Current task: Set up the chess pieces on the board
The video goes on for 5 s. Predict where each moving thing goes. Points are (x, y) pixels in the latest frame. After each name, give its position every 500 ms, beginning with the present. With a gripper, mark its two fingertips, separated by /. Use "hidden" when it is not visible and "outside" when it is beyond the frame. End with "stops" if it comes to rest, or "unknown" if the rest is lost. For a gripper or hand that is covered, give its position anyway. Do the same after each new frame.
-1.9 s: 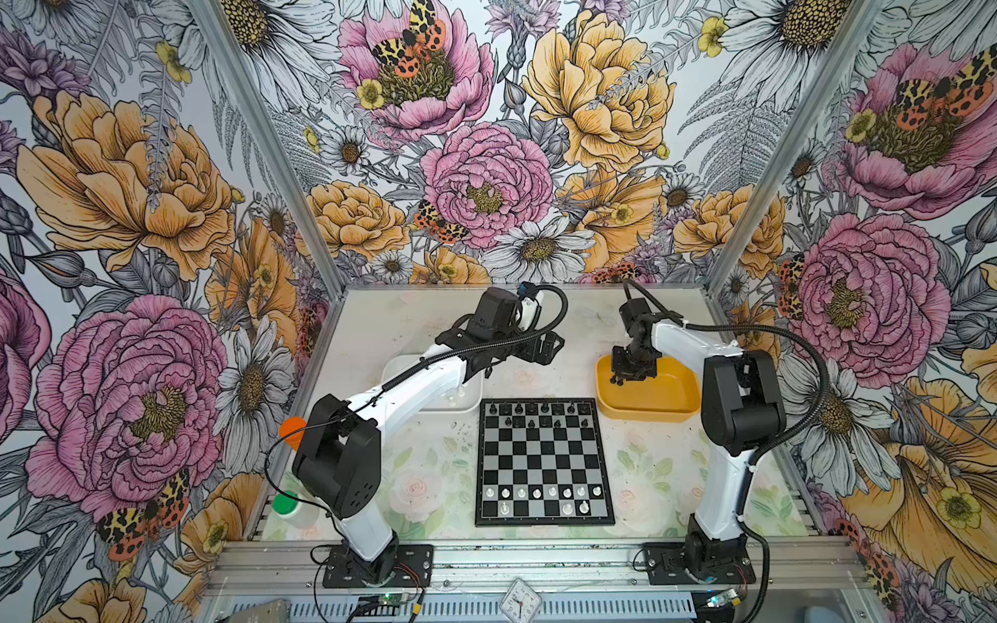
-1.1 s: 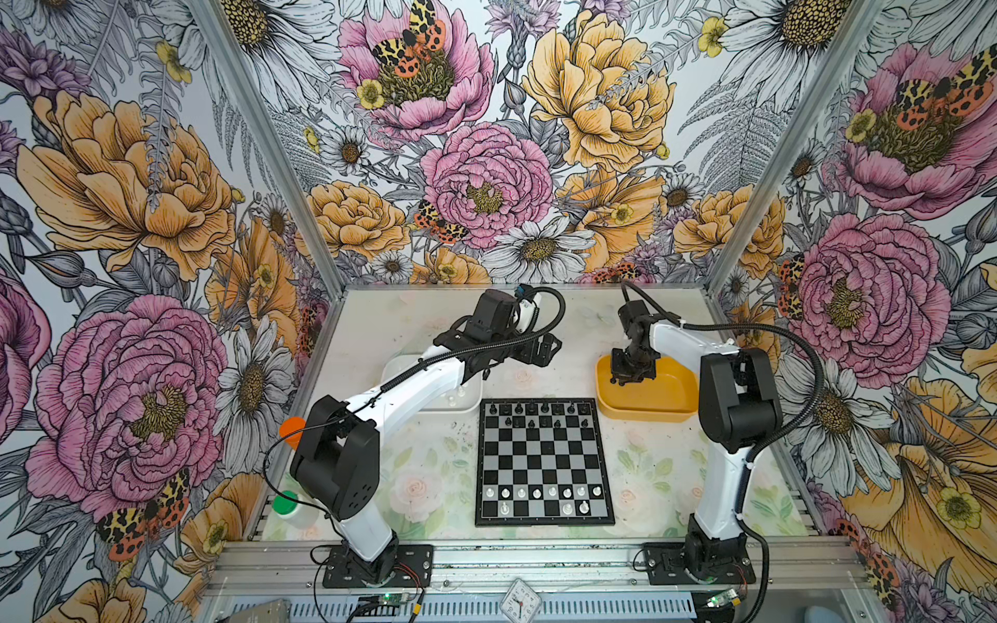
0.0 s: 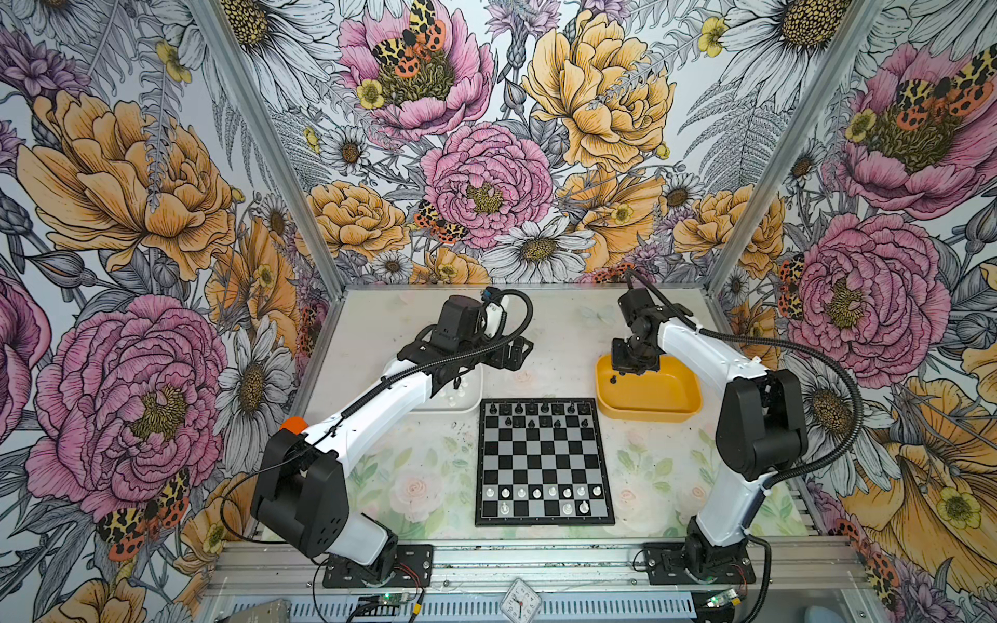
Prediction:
left gripper: (533, 344)/(519, 368) (524, 355)/(510, 379) (519, 356)/(505, 382) (517, 355)/(503, 381) (516, 354)/(502, 380) (516, 354)/(502, 380) (514, 352)/(502, 380) (514, 352)/(502, 380) (521, 349)/(507, 376) (556, 342)/(542, 366) (581, 345)/(566, 367)
right gripper: (620, 371)/(628, 372) (591, 381)/(599, 383) (576, 404)/(584, 404) (568, 419)/(576, 419) (567, 419)/(575, 419) (567, 419)/(575, 419) (564, 417)/(576, 417) (565, 414)/(578, 414) (589, 378)/(601, 379) (619, 366)/(631, 368) (620, 373)/(632, 374)

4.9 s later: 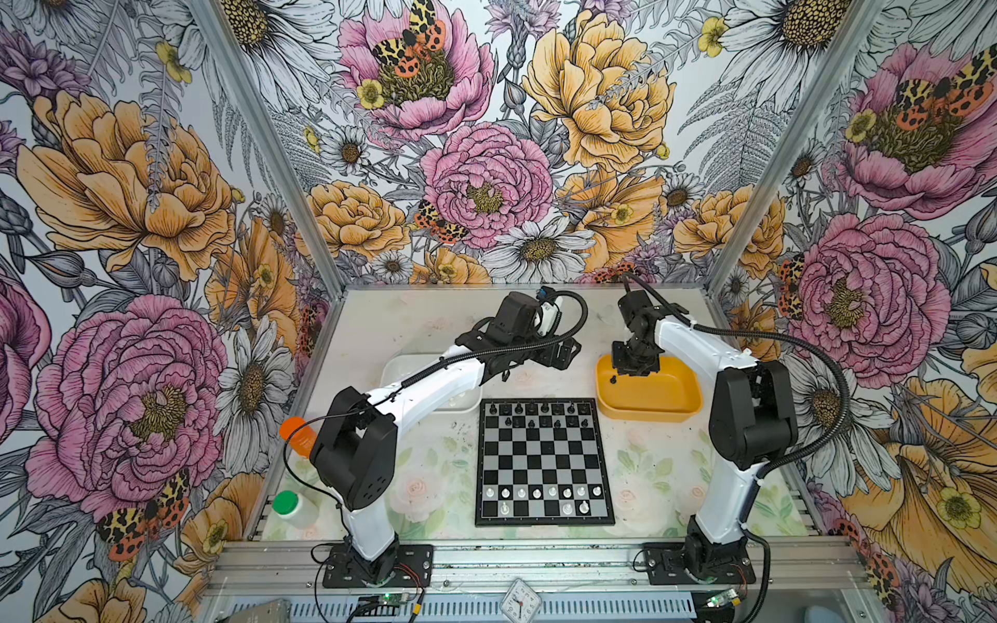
left gripper: (581, 346)/(565, 368) (583, 344)/(567, 366) (576, 340)/(561, 363) (567, 338)/(553, 361) (561, 336)/(548, 360) (559, 335)/(547, 358) (553, 335)/(541, 358) (519, 342)/(508, 368) (481, 353)/(473, 384) (442, 378)/(438, 421) (432, 389)/(430, 432)
right gripper: (620, 372)/(632, 374) (620, 375)/(632, 377) (614, 375)/(626, 377) (611, 375)/(623, 377) (609, 377)/(622, 377) (609, 378)/(618, 378) (609, 378)/(617, 378) (595, 371)/(603, 372) (574, 369)/(582, 370) (530, 389)/(537, 388) (505, 403)/(513, 401)

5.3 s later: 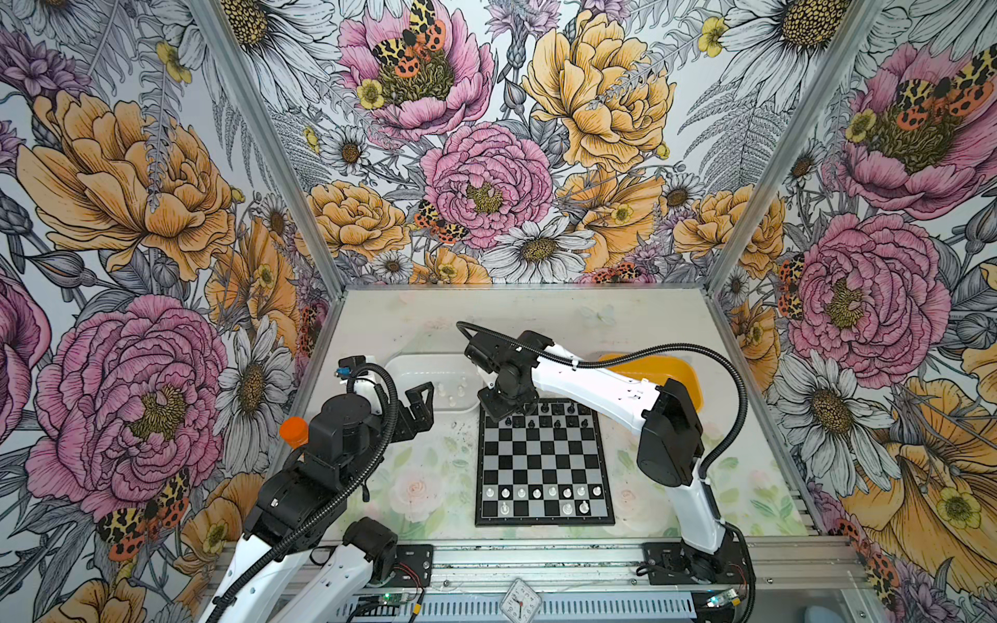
left gripper: (433, 383)/(432, 425) (430, 383)/(430, 425) (427, 382)/(427, 425) (425, 382)/(425, 426) (423, 383)/(424, 428) (422, 383)/(424, 428) (419, 388)/(419, 433) (419, 386)/(419, 433) (434, 385)/(443, 403) (441, 383)/(458, 377) (419, 386)/(442, 373)
right gripper: (495, 416)/(503, 414) (492, 421)/(500, 419) (488, 424)/(496, 423) (488, 422)/(496, 421) (489, 421)/(497, 420) (489, 421)/(497, 419) (488, 422)/(498, 421) (486, 421)/(498, 419) (524, 366)/(534, 380) (558, 325)/(566, 353) (569, 335)/(576, 365)

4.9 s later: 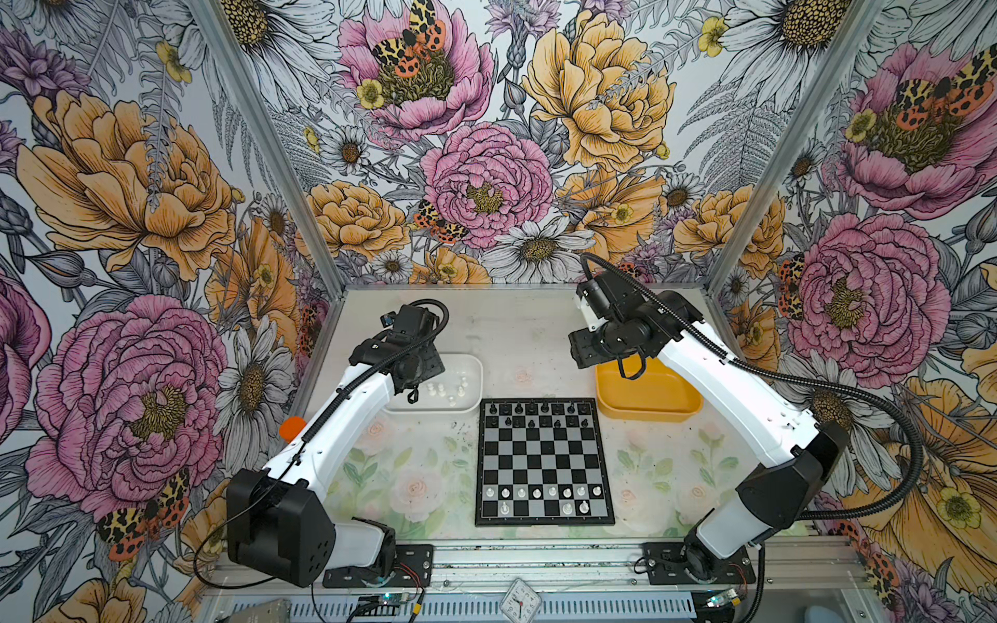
left gripper: (421, 383)/(441, 371) (423, 392)/(447, 379) (430, 391)/(451, 382) (432, 390)/(450, 384) (432, 392)/(449, 385) (434, 392)/(447, 387) (435, 391)/(442, 388) (435, 391)/(442, 388) (433, 386)/(440, 383) (443, 405)/(451, 402) (462, 440)/(470, 438)
right gripper: (572, 338)/(580, 368) (560, 328)/(566, 358) (560, 325)/(565, 354) (565, 324)/(569, 354) (568, 322)/(573, 354) (570, 321)/(575, 352) (569, 322)/(575, 353) (571, 325)/(576, 356) (575, 327)/(579, 358) (583, 335)/(588, 367) (593, 349)/(600, 382)

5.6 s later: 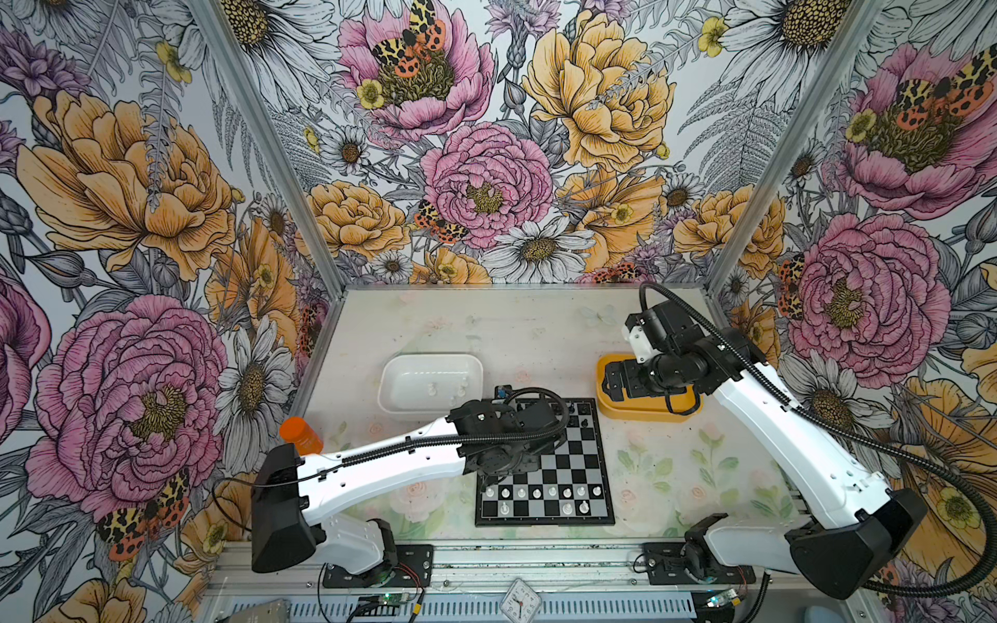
left gripper: (484, 483)/(494, 481) (522, 495)/(531, 495) (535, 503)/(544, 503) (545, 508)/(554, 508) (548, 509)/(558, 509) (548, 509)/(559, 509) (547, 508)/(560, 508) (545, 507)/(560, 507) (526, 489)/(544, 489) (448, 411)/(467, 405) (419, 391)/(438, 385)
right gripper: (606, 366)/(614, 400) (619, 381)/(627, 417) (626, 383)/(633, 419) (631, 385)/(637, 422) (636, 388)/(642, 425) (638, 389)/(644, 426) (640, 390)/(646, 427) (642, 391)/(648, 428) (639, 384)/(646, 421) (623, 364)/(629, 399) (592, 324)/(594, 355)

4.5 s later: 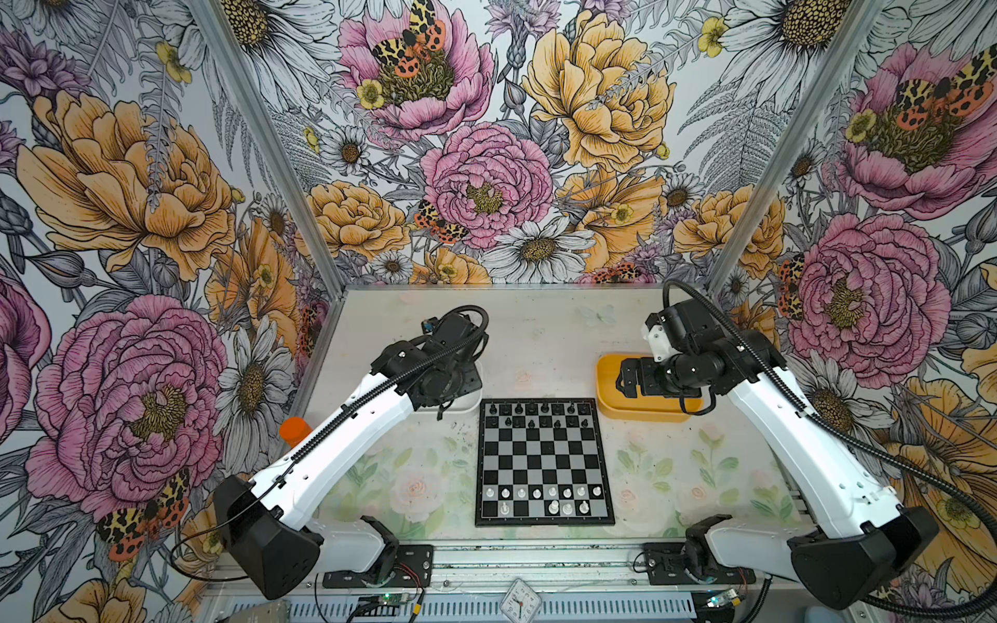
left gripper: (442, 405)/(461, 399) (419, 390)/(438, 384) (422, 382)/(441, 376) (422, 385)/(441, 379) (421, 387)/(439, 382) (422, 389)/(438, 383) (424, 389)/(435, 385) (425, 389)/(433, 386) (427, 384)/(435, 381) (441, 412)/(449, 409) (460, 457)/(469, 454)
right gripper: (622, 363)/(628, 397) (591, 323)/(593, 354) (578, 310)/(580, 339) (581, 305)/(583, 335) (583, 305)/(584, 335) (584, 305)/(584, 335) (585, 305)/(585, 335) (587, 305)/(587, 335) (588, 308)/(588, 339) (598, 328)/(599, 360) (612, 354)/(615, 388)

